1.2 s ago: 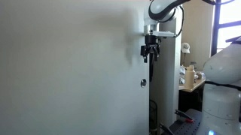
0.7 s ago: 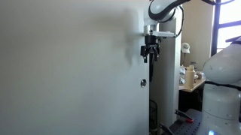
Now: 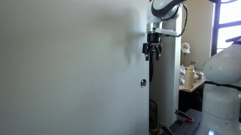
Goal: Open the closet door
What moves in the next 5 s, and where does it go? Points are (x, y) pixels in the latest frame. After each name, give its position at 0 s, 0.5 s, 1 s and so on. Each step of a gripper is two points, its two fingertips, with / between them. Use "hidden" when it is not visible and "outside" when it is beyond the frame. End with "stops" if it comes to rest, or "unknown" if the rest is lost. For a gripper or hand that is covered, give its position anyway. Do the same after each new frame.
white sliding closet door: (74, 67) (74, 67) (74, 67) (74, 67) (74, 67) (74, 67) (74, 67) (72, 67) (68, 67) (64, 67) (60, 67)
gripper: (156, 60)/(147, 61) (166, 57)/(156, 55) (172, 56)/(162, 53) (166, 57)/(157, 56) (159, 60)/(150, 59) (151, 61)/(143, 59) (147, 63)/(140, 58) (143, 63)/(136, 58) (136, 64)/(128, 59) (128, 64)/(119, 59) (124, 64)/(115, 59)

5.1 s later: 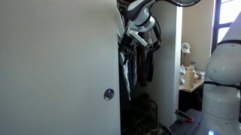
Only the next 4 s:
gripper: (124, 64)/(114, 59) (121, 65)/(111, 59) (120, 66)/(110, 59) (120, 66)/(110, 59) (127, 65)/(117, 60) (144, 59)/(134, 56) (155, 51)/(146, 47) (160, 48)/(151, 45) (160, 48)/(152, 45)

